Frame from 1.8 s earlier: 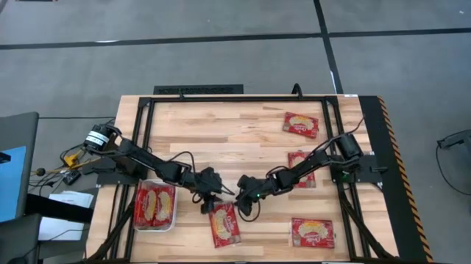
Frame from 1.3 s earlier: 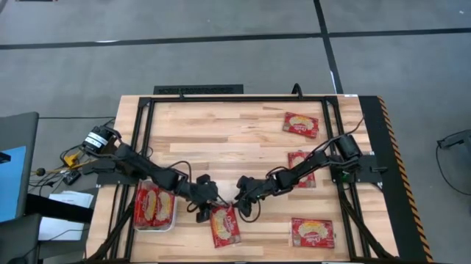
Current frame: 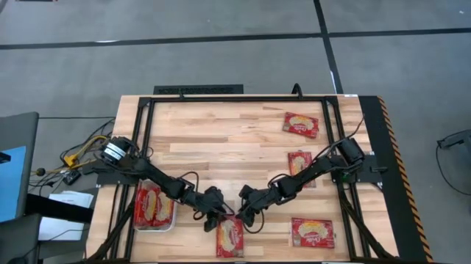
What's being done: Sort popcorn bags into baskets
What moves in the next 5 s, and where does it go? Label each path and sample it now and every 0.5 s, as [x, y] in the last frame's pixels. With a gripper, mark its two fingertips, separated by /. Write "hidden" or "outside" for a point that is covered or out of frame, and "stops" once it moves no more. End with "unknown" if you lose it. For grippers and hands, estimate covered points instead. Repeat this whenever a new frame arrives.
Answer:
red popcorn bag: [230, 236] [235, 225] [233, 217] [232, 207] [235, 192] [237, 184] [238, 184] [240, 189] [240, 188] [239, 186] [224, 184]
robot's left gripper: [221, 212]/[221, 218] [227, 210]/[227, 217] [231, 191]/[231, 198] [231, 197]/[231, 201] [228, 185]/[228, 185] [227, 182]/[227, 183] [230, 183]/[230, 184] [239, 178]/[239, 189] [244, 180]/[244, 186] [240, 183]/[240, 183] [213, 184]/[213, 184]
robot's right gripper: [236, 219]/[239, 213] [238, 214]/[238, 213] [236, 198]/[236, 198] [230, 192]/[230, 192] [243, 184]/[245, 171] [248, 189]/[248, 177] [246, 185]/[246, 183] [252, 191]/[252, 190] [251, 188]/[251, 187] [248, 181]/[248, 180] [244, 169]/[245, 160]

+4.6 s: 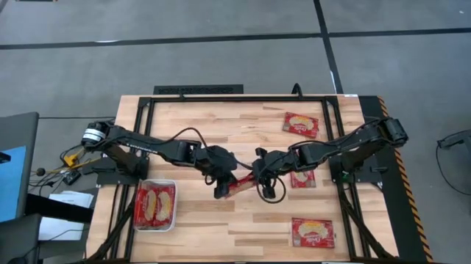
red popcorn bag: [239, 186] [221, 183] [222, 183] [223, 183] [221, 190] [217, 191] [215, 188] [214, 188] [213, 188] [198, 191] [174, 195]
robot's left gripper: [239, 182]/[239, 182] [210, 184]/[210, 184] [214, 184]/[216, 189] [212, 184]/[215, 190] [208, 181]/[212, 188] [214, 189]/[217, 200] [210, 183]/[214, 195] [210, 181]/[214, 192] [213, 189]/[214, 190] [199, 188]/[199, 188] [160, 202]/[161, 203]
robot's right gripper: [247, 180]/[246, 177] [243, 167]/[246, 157] [243, 174]/[246, 167] [232, 179]/[235, 173] [232, 182]/[232, 181] [228, 183]/[227, 182] [227, 185]/[227, 184] [226, 186]/[226, 185] [223, 185]/[223, 184] [223, 182]/[223, 176] [227, 169]/[230, 159]

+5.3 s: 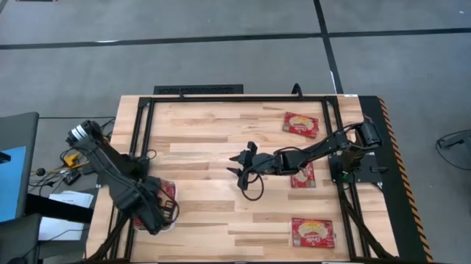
red popcorn bag: [160, 198] [156, 201] [152, 203] [150, 203] stops
red popcorn bag: [301, 125] [301, 125] [301, 125] [301, 125] [301, 125] [301, 125] [301, 125] [301, 125] [301, 125] [289, 133] [267, 151]
robot's left gripper: [155, 207]/[155, 207] [151, 211]/[152, 211] [146, 209]/[150, 210] [147, 204]/[151, 205] [139, 204]/[146, 207] [138, 199]/[146, 203] [165, 184]/[172, 189] [213, 175]/[216, 180] [220, 163]/[223, 168] stops
robot's right gripper: [227, 168]/[230, 159] [227, 169]/[230, 160] [229, 171]/[231, 162] [229, 171]/[232, 162] [229, 171]/[232, 162] [230, 171]/[232, 162] [242, 167]/[245, 159] [290, 134]/[296, 128] [292, 130]/[296, 126] [286, 134]/[289, 132] [275, 132]/[278, 130]

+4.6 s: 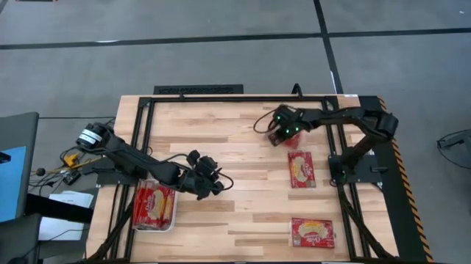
red popcorn bag: [286, 135] [263, 155] [263, 155] [259, 158] [251, 164] [247, 173] [246, 175] [245, 173] [234, 177] [215, 185] [201, 192]
robot's left gripper: [220, 163]/[223, 167] [223, 165]/[226, 169] [224, 165]/[227, 169] [224, 164]/[227, 168] [224, 160]/[227, 165] [236, 157]/[240, 164] [238, 157]/[241, 167] [240, 157]/[242, 165] [232, 170]/[232, 171] [201, 194]/[201, 194] [192, 197]/[192, 197]
robot's right gripper: [278, 138]/[281, 136] [278, 137]/[280, 135] [273, 160]/[281, 154] [269, 165]/[275, 159] [265, 161]/[265, 161] [262, 167]/[262, 167] [263, 165]/[263, 165] [261, 165]/[261, 165] [254, 160]/[255, 156] [228, 188]/[230, 177] [220, 194]/[219, 184]

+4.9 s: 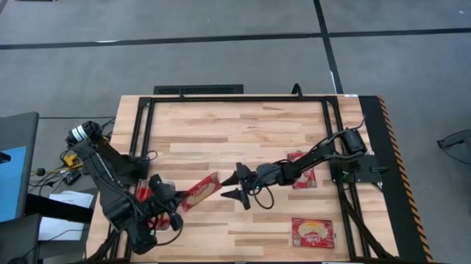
red popcorn bag: [200, 191] [202, 195] [204, 198] [204, 199] [187, 197] [160, 196] [156, 202] [155, 204] stops
robot's left gripper: [192, 196]/[192, 196] [193, 199]/[193, 199] [196, 197]/[197, 200] [206, 194]/[209, 202] [191, 197]/[191, 198] [162, 200]/[162, 200] [159, 200]/[159, 200] [159, 195]/[160, 195] [152, 197]/[154, 197] [148, 196]/[152, 197] [142, 198]/[149, 201]
robot's right gripper: [220, 194]/[220, 184] [219, 188]/[218, 183] [219, 191]/[219, 191] [219, 194]/[219, 193] [216, 185]/[216, 182] [221, 182]/[222, 172] [222, 181]/[223, 173] [224, 182]/[224, 174] stops

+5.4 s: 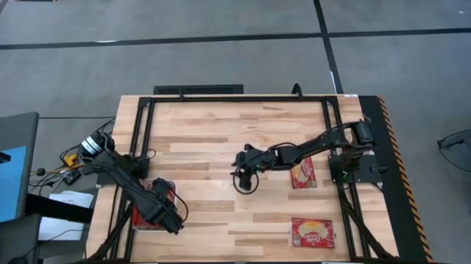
red popcorn bag: [301, 169] [301, 169] [298, 171] [284, 179] [270, 187] [261, 192] [259, 193] [254, 194] [252, 189] [234, 191] [217, 192]
robot's left gripper: [143, 197]/[151, 201] [155, 199]/[163, 205] [194, 179]/[200, 186] [223, 173]/[226, 182] [224, 171]/[227, 180] [231, 170]/[235, 178] [241, 179]/[243, 187] [242, 176]/[244, 184] [250, 167]/[250, 177] [246, 179]/[246, 183] [218, 186]/[218, 186]
robot's right gripper: [230, 175]/[232, 166] [241, 172]/[242, 163] [281, 163]/[286, 156] [307, 169]/[315, 164] [287, 179]/[289, 177] [280, 179]/[283, 175] [271, 200]/[276, 194] [268, 197]/[268, 196] [267, 181]/[267, 180] [258, 178]/[258, 178] [254, 156]/[256, 150]

